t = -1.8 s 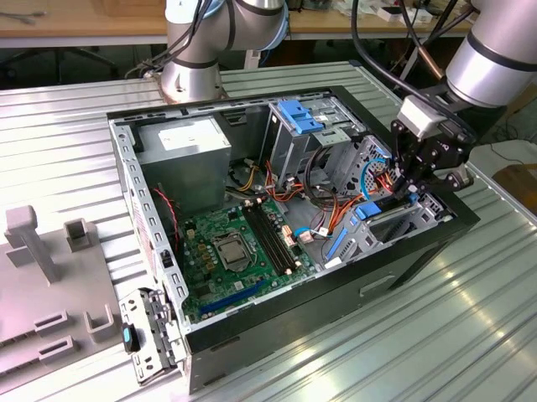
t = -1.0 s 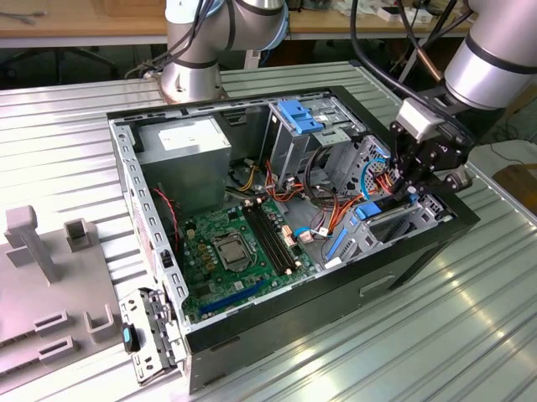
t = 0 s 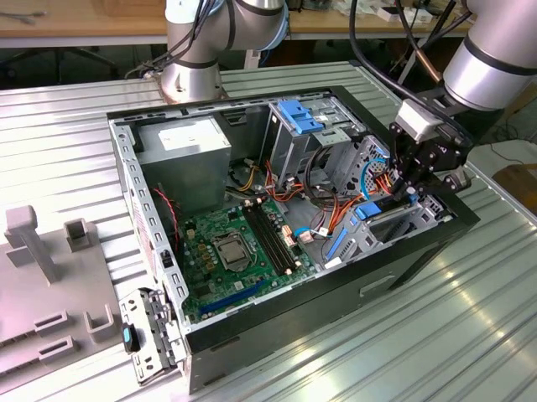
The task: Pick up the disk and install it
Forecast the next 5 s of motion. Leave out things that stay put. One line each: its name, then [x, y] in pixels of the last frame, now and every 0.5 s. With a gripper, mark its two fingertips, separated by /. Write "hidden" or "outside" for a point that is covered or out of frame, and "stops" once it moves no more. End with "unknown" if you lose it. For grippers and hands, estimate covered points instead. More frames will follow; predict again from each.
gripper: [400, 189]/[403, 193] [404, 185]/[406, 188] [406, 185]/[406, 186] [410, 180]/[410, 180] [415, 173]/[415, 174] [413, 173]/[414, 174] [416, 175]/[416, 175] [412, 171]/[412, 171] [406, 161]/[406, 161] [403, 153]/[403, 153] [401, 151]/[402, 151]

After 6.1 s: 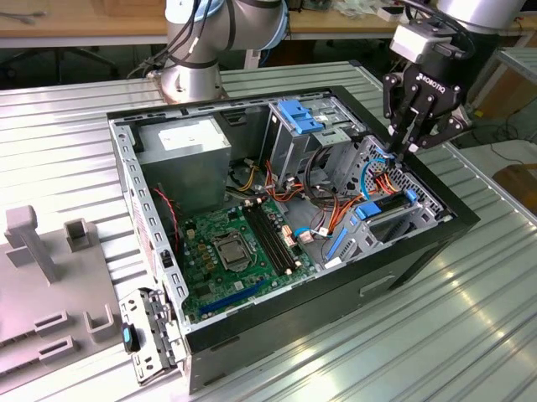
gripper: [395, 149]/[406, 157] [393, 148]/[403, 157] [391, 148]/[401, 156] [390, 149]/[400, 157] [389, 151]/[399, 159] [389, 151]/[399, 159] [390, 151]/[399, 160] [393, 155]/[397, 158] [394, 156]/[397, 159] [395, 158]/[399, 161] [399, 167]/[402, 169]

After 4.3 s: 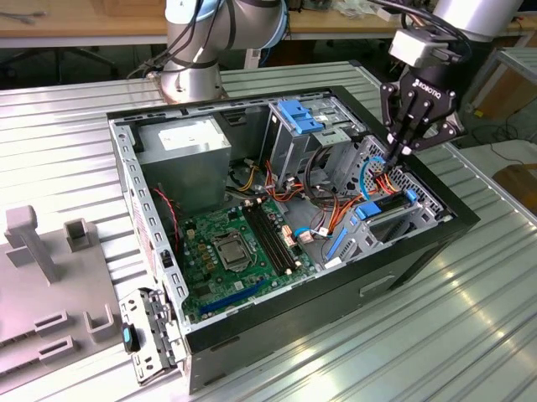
gripper: [394, 157]/[398, 159] [397, 163]/[401, 165] [400, 168]/[403, 171] [400, 168]/[404, 172] [400, 169]/[407, 175] [403, 172]/[406, 175] [405, 178]/[408, 180] [402, 178]/[405, 181] stops

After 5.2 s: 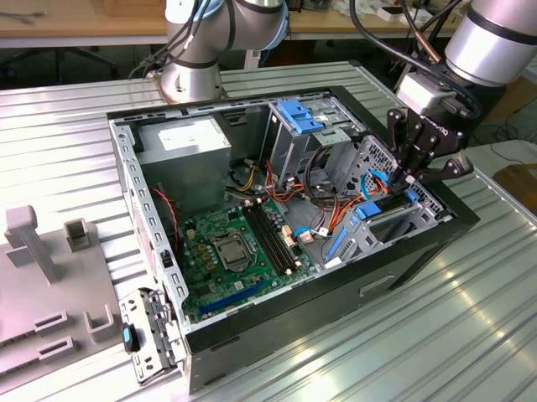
gripper: [399, 181]/[402, 184] [398, 182]/[401, 185] [397, 184]/[400, 187] [396, 185]/[399, 188] [395, 187]/[398, 190] [394, 188]/[397, 191] [394, 188]/[397, 191] [394, 189]/[396, 192] stops

